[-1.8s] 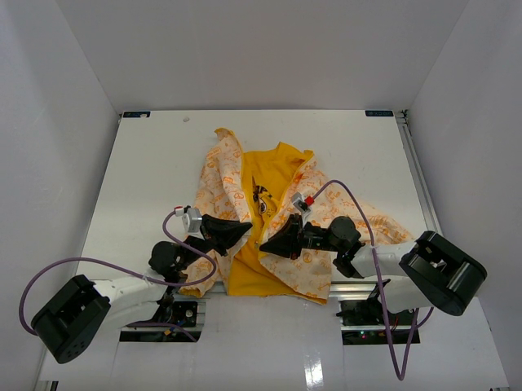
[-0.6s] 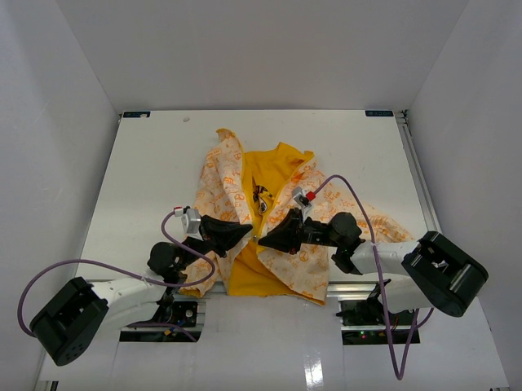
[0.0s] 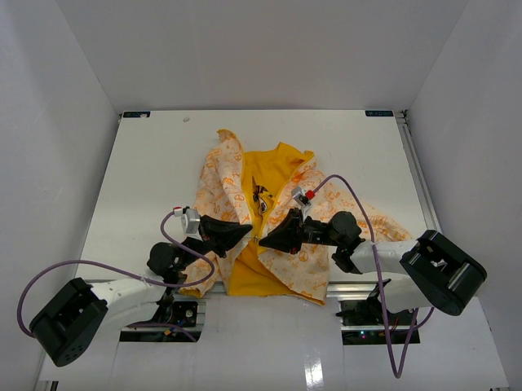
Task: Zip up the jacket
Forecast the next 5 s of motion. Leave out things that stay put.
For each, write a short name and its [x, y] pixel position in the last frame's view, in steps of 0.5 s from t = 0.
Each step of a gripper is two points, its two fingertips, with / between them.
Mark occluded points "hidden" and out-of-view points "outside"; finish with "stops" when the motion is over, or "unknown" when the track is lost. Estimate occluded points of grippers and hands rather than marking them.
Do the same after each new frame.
robot's left gripper: [251, 224]/[251, 224] [252, 224]/[252, 224] [253, 226]/[253, 226] [253, 226]/[253, 226] [255, 229]/[255, 229] [255, 230]/[255, 230] [256, 233]/[256, 233] [257, 234]/[257, 234] [257, 231]/[258, 235] [258, 231]/[260, 238] [260, 239]/[260, 239]

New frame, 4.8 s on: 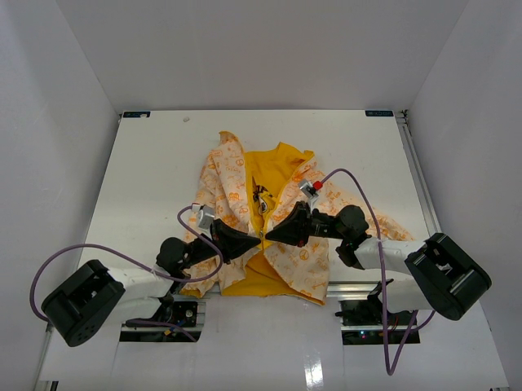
robot's left gripper: [260, 239]/[260, 239] [261, 242]/[261, 242] [260, 245]/[260, 245] [262, 248]/[262, 248] [263, 246]/[263, 246] [264, 244]/[264, 247] [260, 234]/[261, 245] [245, 223]/[251, 236] [250, 224]/[256, 230] [248, 225]/[255, 231] [250, 224]/[258, 225]

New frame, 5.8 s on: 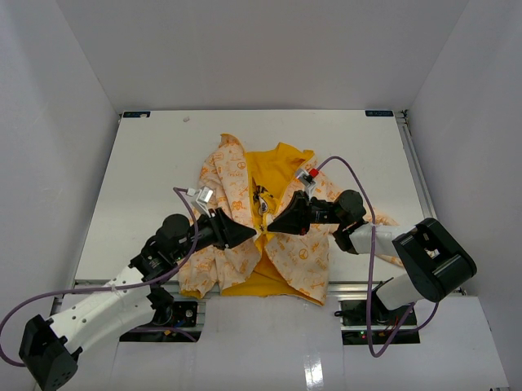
robot's left gripper: [249, 230]/[255, 231] [251, 235]/[257, 234] [258, 233]/[259, 233] [260, 234]/[260, 234] [260, 234]/[260, 234] [259, 235]/[259, 235] [260, 236]/[260, 236] [261, 235]/[261, 235] [263, 234]/[263, 234] [261, 237]/[261, 237] [260, 238]/[260, 238]
robot's right gripper: [267, 226]/[267, 226] [267, 226]/[267, 226] [267, 226]/[267, 226] [267, 227]/[267, 227] [267, 227]/[267, 227] [267, 228]/[267, 228] [266, 227]/[266, 227] [265, 221]/[265, 221] [263, 217]/[263, 217] [267, 215]/[267, 210] [283, 200]/[285, 198]

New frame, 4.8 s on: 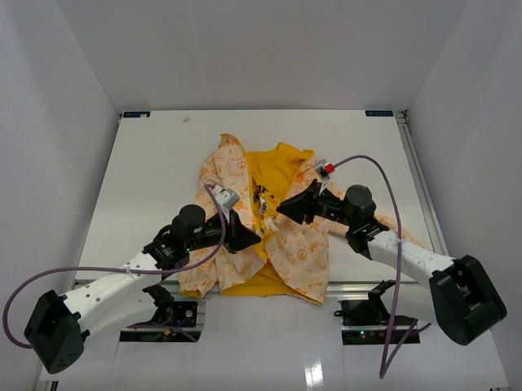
robot's right gripper: [276, 207]/[279, 204] [269, 210]/[272, 207] [263, 227]/[268, 222] [261, 230]/[265, 226] [258, 232]/[262, 227] [256, 230]/[260, 227] [259, 227]/[259, 227] [258, 225]/[258, 225] [256, 221]/[256, 221] [255, 219]/[255, 219] [253, 216]/[253, 216]

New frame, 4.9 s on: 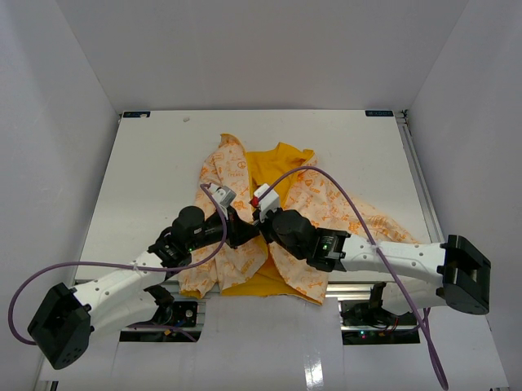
robot's left gripper: [261, 232]/[261, 232] [260, 235]/[260, 235] [262, 236]/[262, 236] [264, 249]/[264, 249] [263, 254]/[263, 254] [263, 259]/[263, 259] [263, 258]/[263, 258] [262, 259]/[262, 259] [257, 252]/[257, 252] [231, 226]/[236, 228] [237, 239]/[239, 240]
robot's right gripper: [254, 216]/[254, 216] [258, 219]/[258, 219] [254, 219]/[254, 219] [245, 197]/[245, 197] [257, 219]/[266, 196] [255, 243]/[253, 225] [261, 249]/[261, 234] [261, 254]/[261, 243] [259, 251]/[259, 250] [241, 240]/[241, 239] [242, 240]/[242, 239]

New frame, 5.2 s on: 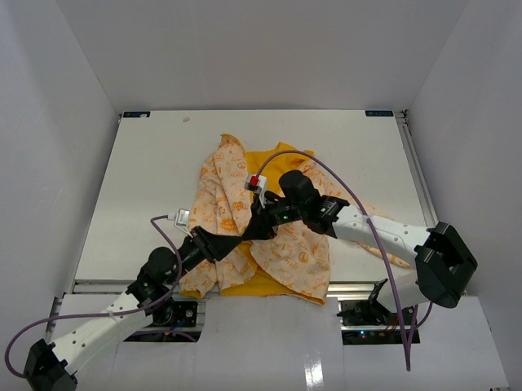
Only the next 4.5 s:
robot's left gripper: [239, 237]/[241, 237] [237, 233]/[239, 232] [237, 235]/[241, 232] [238, 225]/[239, 224] [236, 223]/[236, 223] [235, 223]/[235, 223] [235, 224]/[235, 224] stops
robot's right gripper: [241, 237]/[242, 236] [243, 232]/[244, 231] [243, 230]/[243, 229] [241, 229]/[242, 228] [240, 231]/[242, 228] [241, 234]/[242, 230] [242, 232]/[244, 223] [242, 235]/[244, 227] stops

